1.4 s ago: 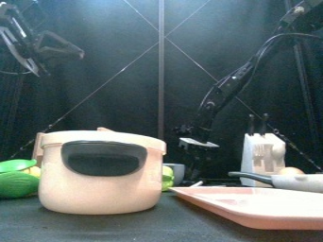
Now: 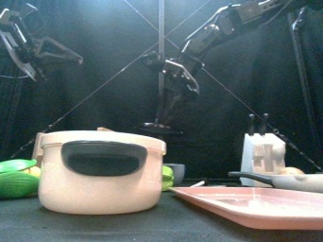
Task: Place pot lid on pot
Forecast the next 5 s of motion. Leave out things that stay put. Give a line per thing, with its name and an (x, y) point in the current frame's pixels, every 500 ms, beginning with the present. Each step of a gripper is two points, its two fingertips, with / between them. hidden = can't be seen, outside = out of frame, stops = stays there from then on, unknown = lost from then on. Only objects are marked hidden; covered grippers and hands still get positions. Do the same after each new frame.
black pot lid: (160, 129) (144, 128) (128, 127) (112, 127) (110, 129) (109, 130) (108, 131) stops
left gripper: (82, 63)/(81, 60) (82, 66)/(81, 63) (82, 68)/(81, 66) stops
right gripper: (159, 123)/(163, 123) (146, 118)/(150, 119) (132, 113)/(137, 115) (118, 111)/(124, 114) (117, 113)/(122, 116) (115, 115)/(121, 118) (114, 117)/(119, 120) (113, 118)/(119, 120) (112, 119)/(118, 121) (110, 120)/(118, 122) (105, 114)/(121, 121)

